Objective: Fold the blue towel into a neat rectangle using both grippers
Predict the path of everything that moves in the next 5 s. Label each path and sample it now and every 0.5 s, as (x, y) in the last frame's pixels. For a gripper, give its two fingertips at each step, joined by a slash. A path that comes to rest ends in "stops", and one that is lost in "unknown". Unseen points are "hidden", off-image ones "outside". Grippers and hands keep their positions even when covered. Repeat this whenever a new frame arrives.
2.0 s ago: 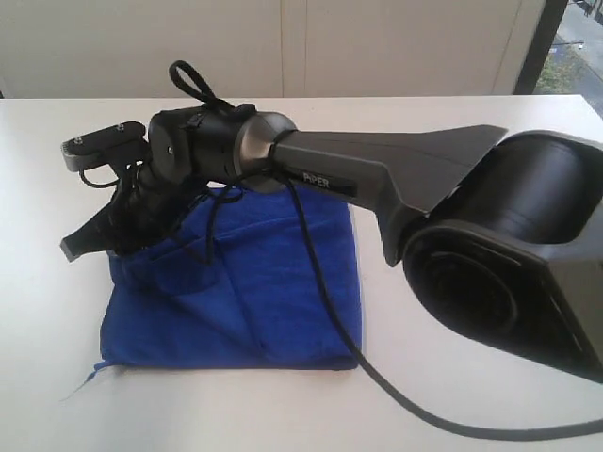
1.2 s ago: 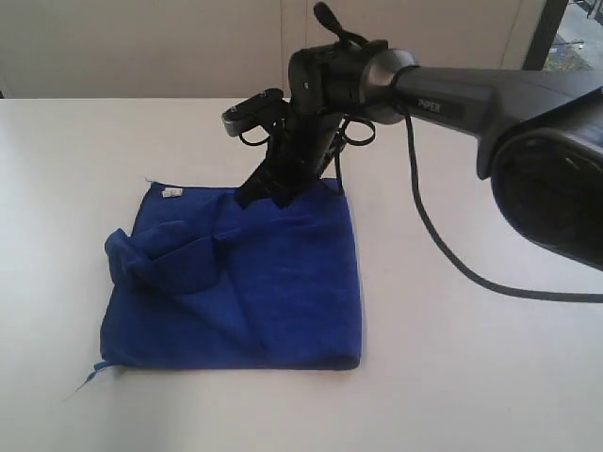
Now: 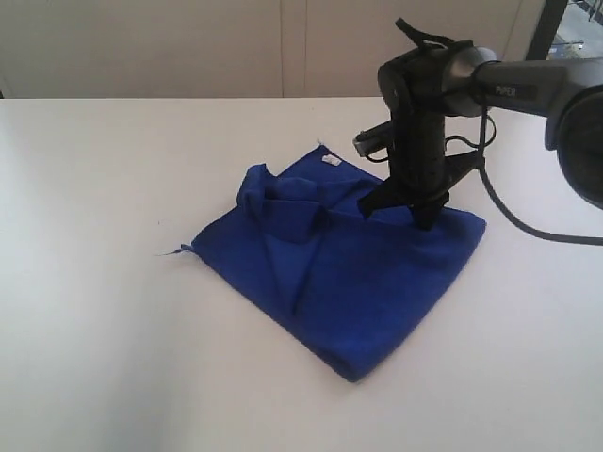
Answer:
blue towel: (344, 259) (351, 266) (351, 266) (336, 264) (310, 250) (305, 247) (305, 247) (305, 247) (322, 253) (332, 256) (334, 256)
robot's right gripper: (422, 231)/(422, 231) (410, 206)/(411, 206) (251, 249)/(251, 249) (239, 271)/(239, 271) (210, 223)/(210, 223) (214, 159)/(214, 160) (355, 188)/(355, 188) (381, 240)/(382, 240) (406, 267)/(406, 266) (427, 286)/(427, 286) (399, 198)/(399, 198)

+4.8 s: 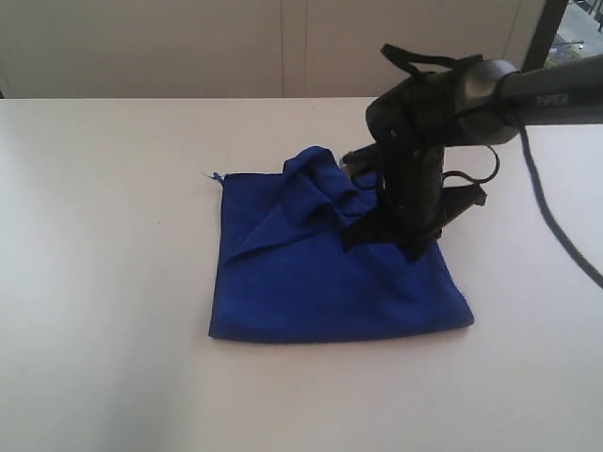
robot's right gripper: (410, 257)/(411, 257) (417, 178)/(417, 178) (369, 178)/(369, 178) (368, 171)/(368, 171) (352, 183)/(360, 193) (343, 189)/(352, 204) (359, 175)/(360, 176) (388, 208)/(390, 208) (387, 170)/(410, 176) (394, 181)/(418, 190) (386, 202)/(407, 216)

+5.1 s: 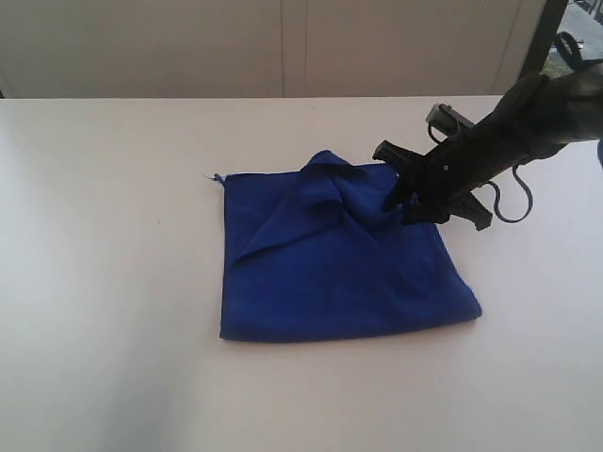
robot's right gripper: (384, 205)/(404, 219) (386, 185)/(407, 200) (381, 200)/(402, 215) (375, 202)/(395, 219) (384, 182)/(403, 197) (383, 179)/(403, 193) (358, 162)/(377, 177) (361, 175)/(379, 189) (364, 176)/(381, 189) (374, 180)/(375, 181) (408, 197)/(409, 197)

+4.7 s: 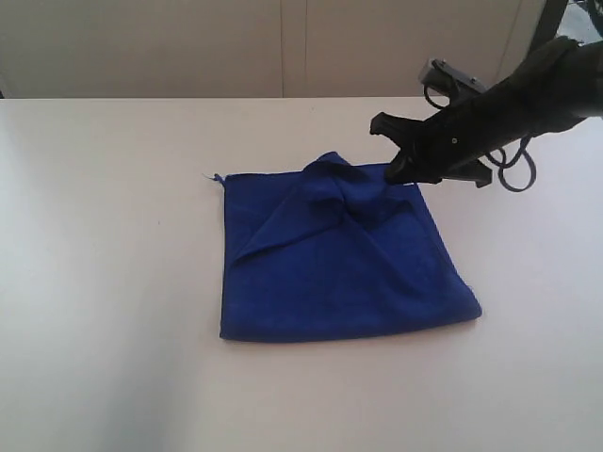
robot's left gripper: outside outside outside outside (149, 185)/(151, 183) (267, 177)/(269, 175) (294, 188)/(297, 186) (291, 207)/(313, 188) (301, 203)/(321, 183) (311, 197)/(316, 192) (316, 198)/(318, 197)
robot's right gripper: (385, 176)/(386, 176) (409, 197)/(410, 197) (409, 197)/(410, 197) (409, 196)/(410, 196) (410, 192)/(411, 193) (410, 192)/(411, 192) (410, 192)/(411, 192) (410, 192)/(411, 192) (410, 192)/(411, 192) (413, 200)/(414, 201) (417, 200)/(417, 200)

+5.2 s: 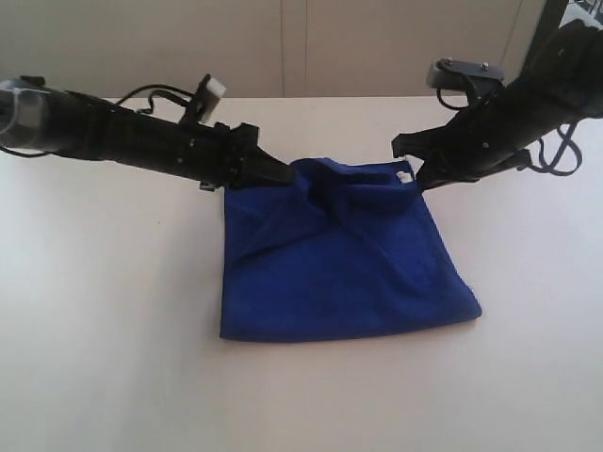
blue towel: (339, 254) (351, 245) (364, 236) (376, 273) (386, 305) (383, 306) (378, 287) (373, 268) (368, 251) (361, 241) (351, 235)
robot's left gripper: (294, 183)/(296, 181) (270, 167)/(272, 166) (256, 192)/(258, 192) (259, 282)/(261, 285) (220, 301)/(221, 305) (223, 302)/(224, 305) (221, 216)/(224, 218) (222, 180)/(225, 182) (214, 140)/(218, 142) (196, 130)/(200, 131) (207, 108)/(211, 109)
robot's right gripper: (421, 182)/(421, 182) (452, 120)/(453, 120) (509, 105)/(510, 104) (585, 141)/(585, 141) outside outside (568, 153)/(568, 153) (521, 140)/(521, 140) (519, 99)/(520, 98) (501, 92)/(502, 92) (474, 90)/(475, 90)

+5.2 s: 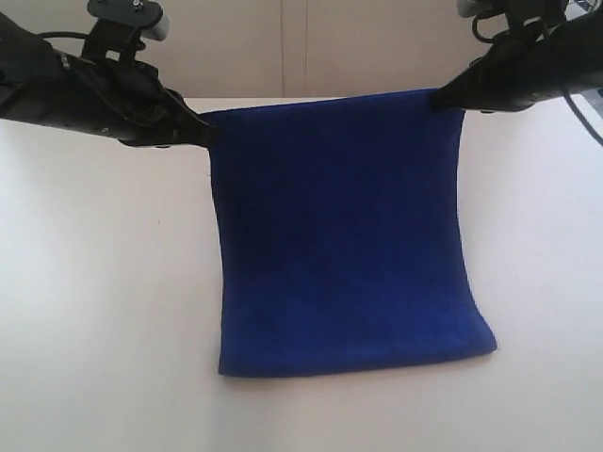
blue towel: (345, 237) (343, 233) (343, 238) (344, 251) (343, 257) (342, 262) stops
robot's left gripper: (197, 123)/(201, 124) (205, 102)/(209, 103) (215, 130)/(218, 130) (217, 153)/(220, 153) (199, 144)/(230, 150) (174, 142)/(206, 146) (158, 141)/(212, 148) stops
robot's right gripper: (464, 93)/(465, 93) (451, 94)/(451, 94) (438, 111)/(438, 110) (432, 133)/(432, 133) (423, 127)/(451, 118) (420, 117)/(454, 106) (416, 126)/(450, 118) (386, 151)/(416, 149) (368, 166)/(394, 164) (383, 159)/(383, 159) (382, 160)/(395, 159)

